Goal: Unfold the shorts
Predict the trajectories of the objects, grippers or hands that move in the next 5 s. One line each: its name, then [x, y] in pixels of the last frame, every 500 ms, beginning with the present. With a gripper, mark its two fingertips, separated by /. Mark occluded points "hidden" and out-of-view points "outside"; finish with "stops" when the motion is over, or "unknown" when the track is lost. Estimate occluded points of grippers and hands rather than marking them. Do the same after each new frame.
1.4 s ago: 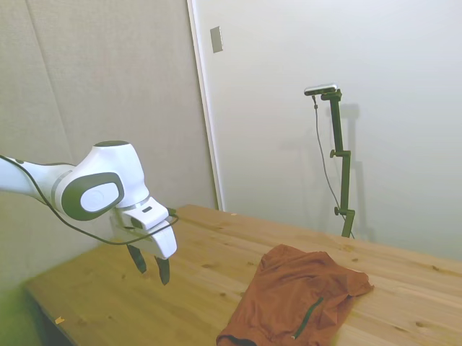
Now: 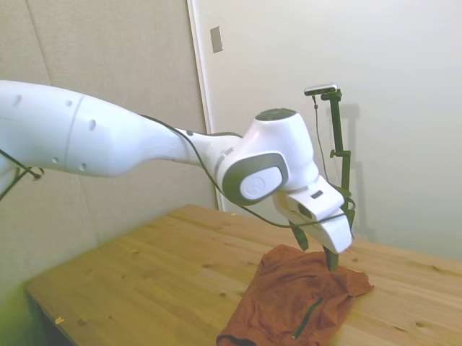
rust-brown shorts: [294, 301] [294, 301] [294, 301] [294, 301] [293, 301] [292, 300] [291, 298] [287, 293] [281, 290] stops
gripper: [331, 267]/[306, 247] [370, 295]/[344, 270] [366, 297]/[343, 272] [354, 293]/[337, 276] [346, 292]/[338, 284] [339, 284]/[339, 284] [307, 249]/[307, 249] [248, 225]/[248, 225] [220, 229]/[220, 229] [218, 231]/[218, 231] [223, 222]/[218, 221]

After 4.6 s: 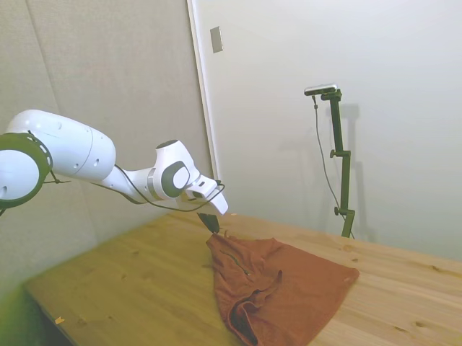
rust-brown shorts: [279, 290] [279, 290] [279, 290] [279, 290] [279, 290] [279, 290] [279, 290] [279, 290] [278, 289] [275, 288] [265, 288]
gripper: [217, 229]/[217, 229] [227, 220]/[219, 218] [263, 233]/[238, 233] [285, 259]/[254, 257] [295, 270]/[265, 266] [290, 274]/[261, 270] [284, 275]/[260, 271] [279, 274]/[267, 272] [271, 268]/[269, 268] [231, 258]/[231, 258] [172, 274]/[172, 274]

